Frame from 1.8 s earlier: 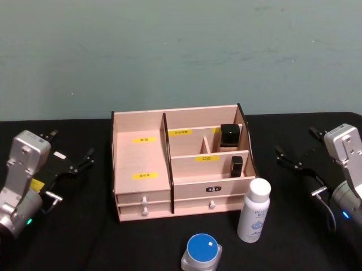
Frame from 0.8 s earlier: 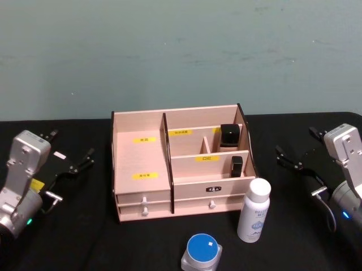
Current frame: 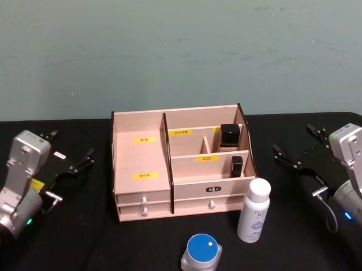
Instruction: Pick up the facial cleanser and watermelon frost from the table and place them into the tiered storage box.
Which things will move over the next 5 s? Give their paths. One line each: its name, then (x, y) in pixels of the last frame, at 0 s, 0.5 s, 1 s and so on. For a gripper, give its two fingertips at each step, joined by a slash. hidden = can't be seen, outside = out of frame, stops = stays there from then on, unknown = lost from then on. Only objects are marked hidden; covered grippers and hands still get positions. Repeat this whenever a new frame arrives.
white spray bottle: (254, 211) (254, 211) (254, 211) (254, 211) (254, 211) (254, 211) (253, 210) (252, 208) (249, 196) (235, 170) (220, 145)
robot's right gripper: (279, 145)/(311, 126) (272, 145)/(307, 122) (268, 172)/(299, 145) (263, 202)/(290, 176) (249, 214)/(274, 189) (239, 211)/(263, 186) (233, 206)/(256, 182) (236, 203)/(254, 184) (237, 190)/(251, 175) (233, 166)/(248, 152) (203, 133)/(218, 118)

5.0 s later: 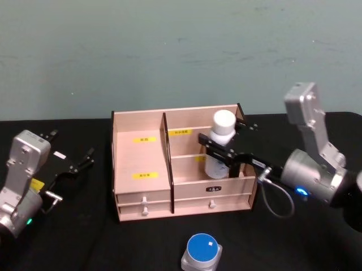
white spray bottle: (220, 145) (193, 133) (193, 124) (191, 119) (188, 126) (188, 136) (189, 138) stops
robot's right gripper: (203, 133)/(218, 118) (176, 123)/(190, 107) (178, 111)/(193, 96) (174, 107)/(188, 93) (172, 115)/(185, 102) (172, 126)/(186, 113) (170, 129)/(189, 110) (173, 115)/(198, 90) (198, 155)/(219, 122) (227, 212)/(238, 177) (215, 236)/(224, 202)

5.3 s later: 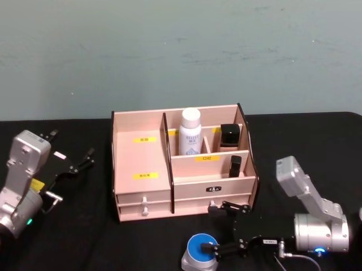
cream jar with blue lid: (201, 256) (201, 256) (201, 256) (201, 256) (201, 256) (201, 256) (201, 257) (200, 257) (200, 257) (196, 244) (187, 221)
robot's right gripper: (203, 244)/(211, 208) (194, 244)/(201, 209) (187, 253)/(194, 217) (194, 259)/(200, 223) (198, 265)/(205, 229) (197, 266)/(204, 230) (196, 266)/(204, 231) (196, 261)/(202, 234) (196, 261)/(202, 234) (194, 249)/(200, 222) (183, 225)/(190, 196)

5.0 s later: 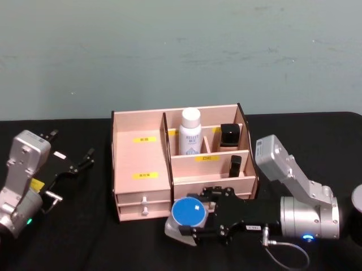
cream jar with blue lid: (187, 221) (181, 193) (159, 171) (151, 167) (144, 163) (138, 160) stops
robot's right gripper: (183, 225)/(190, 196) (176, 196)/(186, 169) (152, 173)/(164, 148) (137, 160)/(151, 137) (128, 163)/(142, 141) (129, 162)/(144, 141) (131, 157)/(153, 129) (141, 139)/(166, 110) (223, 115)/(256, 95) (265, 125)/(300, 114) (263, 124)/(299, 112)

